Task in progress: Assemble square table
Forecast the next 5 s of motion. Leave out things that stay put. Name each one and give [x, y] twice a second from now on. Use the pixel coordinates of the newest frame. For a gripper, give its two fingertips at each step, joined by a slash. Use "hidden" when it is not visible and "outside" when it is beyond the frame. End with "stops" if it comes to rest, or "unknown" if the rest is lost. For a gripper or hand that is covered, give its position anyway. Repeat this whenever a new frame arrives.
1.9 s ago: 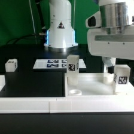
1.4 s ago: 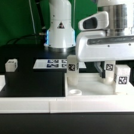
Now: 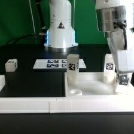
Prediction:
white table leg: [124, 80] [123, 80] [122, 80] [121, 80] [121, 80] [122, 81] [121, 81] stops
gripper: [122, 75]/[123, 79] [115, 74]/[129, 81] [109, 75]/outside [114, 75]/[130, 76] [116, 75]/[127, 77] [123, 74]/[124, 78] [119, 72]/[127, 79] [113, 72]/outside [110, 77]/outside [117, 77]/[128, 79] [119, 77]/[125, 80]

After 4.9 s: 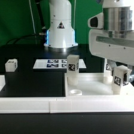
white table leg: [73, 69] [73, 69] [73, 66] [73, 68] [72, 69] stops
white table leg: [110, 69] [110, 69] [110, 66] [109, 67] [109, 69] stops
gripper: [118, 77]/[126, 80] [120, 77]/[124, 80] [122, 76]/[121, 80] [121, 76]/[120, 80] [122, 72]/[120, 80] [114, 45]/[112, 48] [115, 47]/[113, 50] [112, 47]/[112, 49] [73, 37]/[76, 35] [60, 36]/[69, 33] [31, 43]/[46, 40]

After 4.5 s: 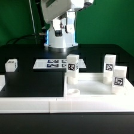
gripper: [60, 36]/[69, 33] [31, 43]/[46, 40] [7, 36]/[26, 34] [7, 36]/[27, 34] [3, 56]/[22, 55] [2, 62]/[20, 61] outside/[15, 61] outside/[17, 62] [2, 67]/[19, 65] [1, 67]/[19, 65] [3, 67]/[19, 65]

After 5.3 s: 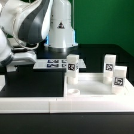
white table leg: [12, 65] [12, 65] [9, 56] [12, 55] [18, 49] [17, 50] [26, 52] [37, 52] [47, 52] [66, 50] [71, 51]
gripper: [7, 66]/[15, 65] [7, 66]/[15, 65] [4, 57]/[12, 55] [4, 51]/[13, 50] [12, 47]/[22, 46] [8, 46]/[18, 46] [30, 44]/[42, 44] [25, 40]/[37, 42] [37, 41]/[49, 42] [72, 36]/[86, 36] [68, 38]/[82, 38]

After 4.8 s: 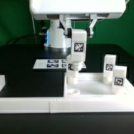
white table leg: [79, 49] [66, 56] [78, 66] [82, 67] [79, 71] [77, 75] [74, 78] [75, 79] stops
gripper: [72, 37]/[85, 36] [55, 45]/[68, 44] [73, 58]/[86, 56] [74, 56]/[87, 55] [64, 61]/[77, 61] [68, 64]/[80, 64] [69, 69]/[81, 69] [68, 69]/[83, 69] [62, 69]/[89, 69] [65, 71]/[92, 71] [64, 76]/[90, 74]

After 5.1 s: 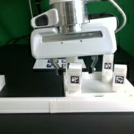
gripper: [63, 75]/[89, 73] [62, 74]/[88, 73] [69, 73]/[80, 74] [72, 73]/[81, 76] [76, 73]/[78, 77] [72, 74]/[78, 79] [66, 74]/[85, 79] [62, 76]/[88, 76] [70, 76]/[80, 77] [73, 75]/[76, 78] [76, 75]/[76, 79]

